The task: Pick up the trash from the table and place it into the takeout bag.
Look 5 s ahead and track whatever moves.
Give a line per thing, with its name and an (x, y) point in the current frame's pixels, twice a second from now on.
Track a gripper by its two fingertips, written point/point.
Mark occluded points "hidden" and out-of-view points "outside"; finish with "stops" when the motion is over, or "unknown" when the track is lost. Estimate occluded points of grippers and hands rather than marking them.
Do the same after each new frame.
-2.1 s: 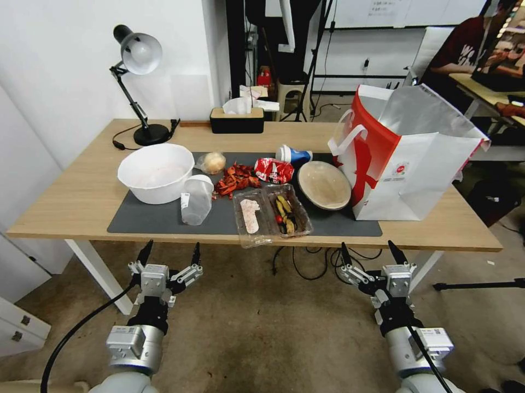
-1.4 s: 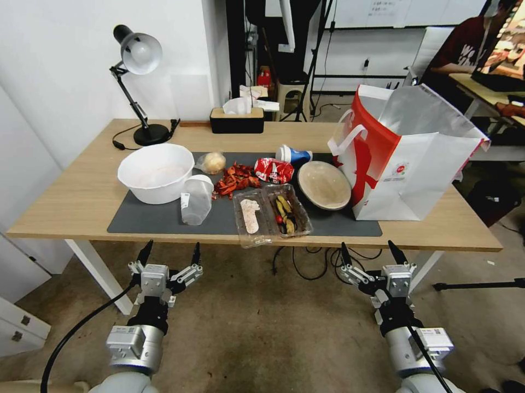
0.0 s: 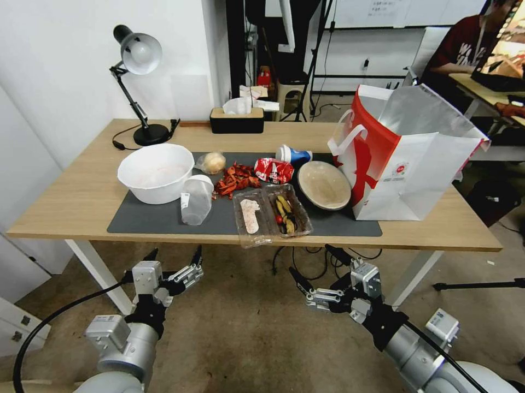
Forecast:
beige paper bowl: (324, 186) (324, 186) (324, 186) (324, 186) (324, 186) (324, 186) (324, 186) (324, 186) (323, 185) (318, 173) (309, 153)
robot's left gripper: (158, 249)/(199, 245) (157, 251)/(199, 248) (156, 251)/(198, 249) (156, 251)/(198, 248) (154, 255)/(196, 251) (151, 256)/(194, 252) (148, 256)/(191, 252) (148, 256)/(191, 251) (147, 256)/(190, 251) (144, 257)/(188, 252) (141, 257)/(185, 251)
robot's right gripper: (326, 245)/(291, 267) (326, 246)/(292, 267) (324, 239)/(290, 260) (322, 231)/(290, 253) (317, 205)/(286, 220) (337, 179)/(312, 205) (335, 185)/(315, 214) (336, 191)/(316, 219) (330, 195)/(316, 215) (320, 204)/(316, 209) (312, 195)/(312, 196)

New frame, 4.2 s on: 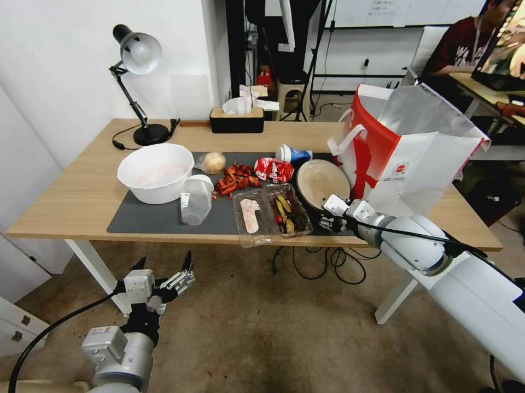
beige paper bowl: (323, 185) (314, 165) (306, 145) (309, 123) (359, 97) (398, 80) (395, 93) hidden hidden hidden hidden
robot's left gripper: (146, 257)/(189, 251) (142, 257)/(186, 251) (141, 257)/(185, 251) (140, 256)/(185, 251) (140, 254)/(185, 248) (152, 245)/(195, 243) (154, 247)/(197, 244) (153, 245)/(196, 243) (155, 239)/(200, 241) (174, 248)/(216, 258) (163, 255)/(205, 261)
robot's right gripper: (324, 200)/(314, 213) (318, 204)/(317, 205) (310, 181)/(310, 182) (310, 116)/(309, 117) (412, 34)/(411, 35) (405, 68)/(404, 68) (414, 72)/(398, 71) (423, 72)/(383, 74) (398, 135)/(357, 155) (407, 233)/(366, 237) (395, 246)/(355, 247)

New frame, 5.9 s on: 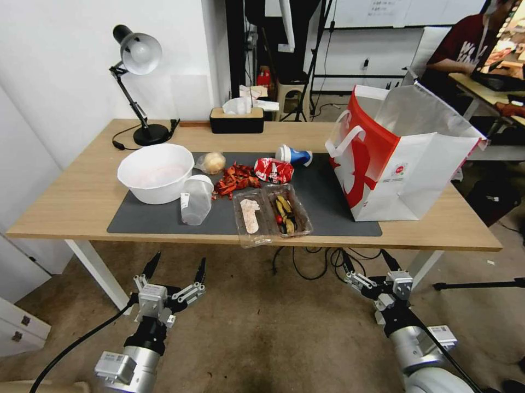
robot's left gripper: (161, 253)/(204, 258) (160, 251)/(203, 256) (155, 249)/(200, 254) (153, 249)/(198, 254) (154, 253)/(199, 256) (153, 248)/(199, 253) (154, 248)/(199, 252) (154, 247)/(199, 251) (153, 245)/(197, 249) stops
robot's right gripper: (384, 250)/(345, 251) (367, 230)/(330, 235) (320, 191)/(286, 212) (309, 152)/(278, 174) (288, 156)/(258, 174) (306, 147)/(275, 156) (302, 147)/(272, 154) (301, 144)/(271, 151) (295, 146)/(267, 154) (292, 159)/(265, 168) (293, 166)/(267, 174)

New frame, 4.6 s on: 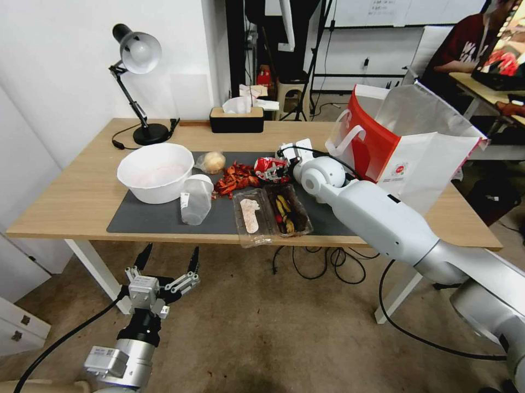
crushed red soda can: (274, 170) (274, 170) (273, 169) (270, 170) (270, 173) (278, 162) (281, 150) (289, 112) (325, 79) (365, 93) (404, 106)
robot's right gripper: (292, 161)/(265, 170) (294, 167)/(267, 174) (289, 168)/(271, 173) (283, 170)/(273, 173) (286, 173)/(275, 176) (294, 158)/(286, 160) (298, 146)/(289, 148) (314, 108)/(303, 110) (359, 74)/(347, 75) (446, 71)/(431, 72) (444, 96)/(421, 98)

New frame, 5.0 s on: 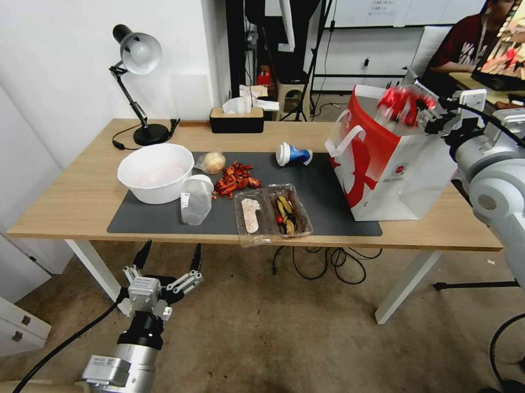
robot's right gripper: (444, 96)/(421, 98) (447, 74)/(401, 75) (422, 134)/(376, 141) (418, 228)/(375, 230) (405, 251)/(365, 250) (402, 258)/(361, 255) (402, 257)/(361, 255) (401, 253)/(360, 252) (371, 213)/(333, 223) (312, 174)/(278, 201) (279, 137)/(248, 157)

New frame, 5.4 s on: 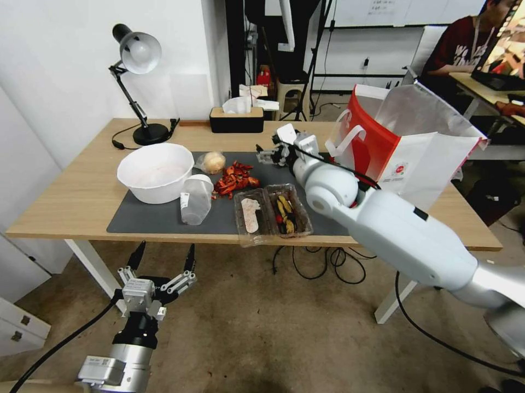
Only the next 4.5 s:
robot's right gripper: (288, 129)/(256, 144) (286, 119)/(257, 135) (287, 123)/(260, 139) (294, 129)/(269, 147) (302, 136)/(280, 155) (302, 142)/(280, 161) (302, 147)/(281, 166) stops

